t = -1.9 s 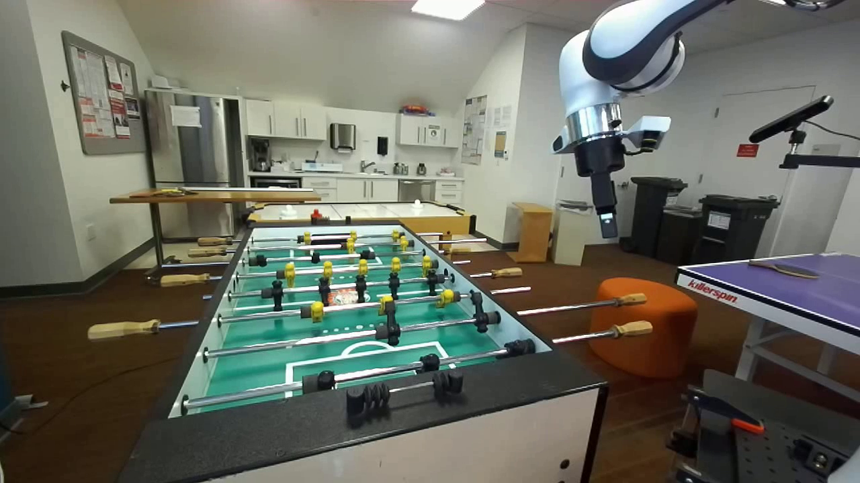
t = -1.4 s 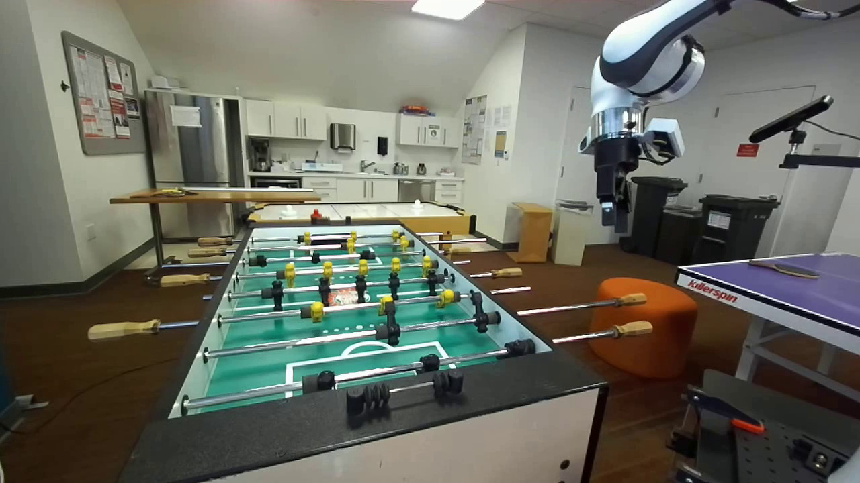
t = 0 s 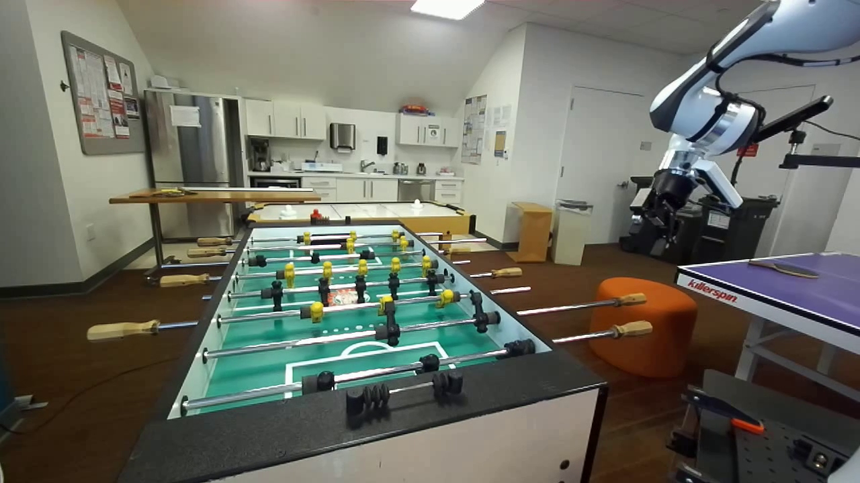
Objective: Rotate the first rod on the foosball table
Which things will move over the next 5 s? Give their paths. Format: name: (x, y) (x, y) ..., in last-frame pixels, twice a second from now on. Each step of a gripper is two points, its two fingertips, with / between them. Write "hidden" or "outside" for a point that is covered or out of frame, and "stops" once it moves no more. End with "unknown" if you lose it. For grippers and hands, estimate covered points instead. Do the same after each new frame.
gripper: (653, 255)/(633, 236) (674, 267)/(656, 242) (665, 289)/(648, 263) (664, 290)/(648, 264) (675, 302)/(661, 277) (673, 320)/(663, 294) (672, 324)/(662, 298) (669, 338)/(661, 311) (660, 343)/(655, 316) (650, 340)/(648, 313) (647, 341)/(646, 313)

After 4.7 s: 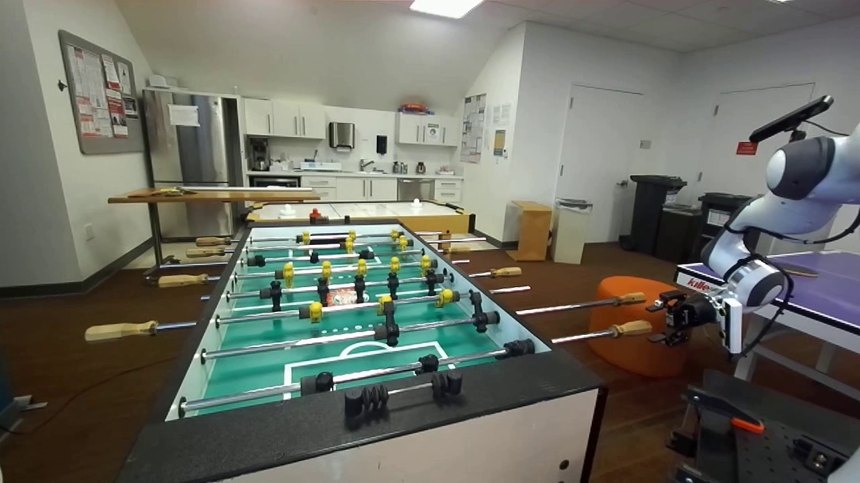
gripper: (651, 341)/(649, 313) (643, 341)/(642, 313) (637, 340)/(637, 312) (637, 341)/(637, 313) (635, 339)/(637, 311) (634, 337)/(635, 309) (634, 338)/(635, 310) (632, 337)/(632, 319) (632, 337)/(631, 324) (634, 338)/(629, 323) (640, 331)/(631, 318)

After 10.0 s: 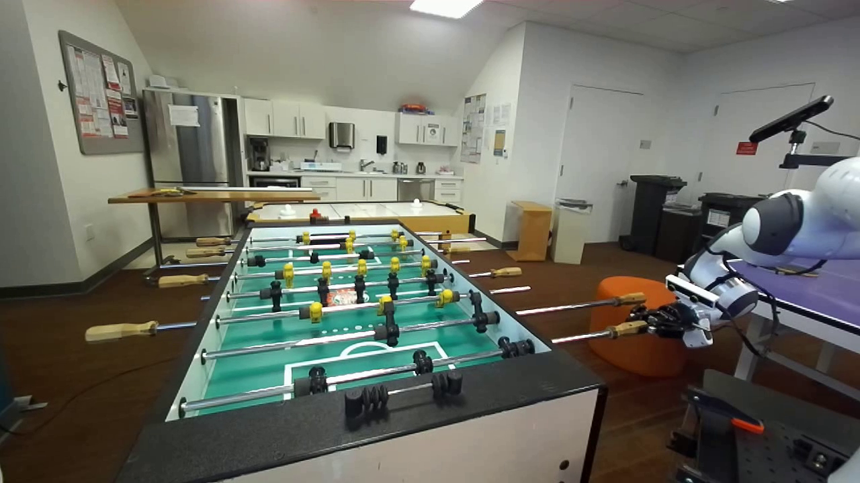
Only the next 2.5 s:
gripper: (639, 331)/(627, 323) (637, 328)/(625, 324) (634, 325)/(623, 325) (635, 315)/(624, 317) (642, 316)/(623, 317) (663, 315)/(633, 308)

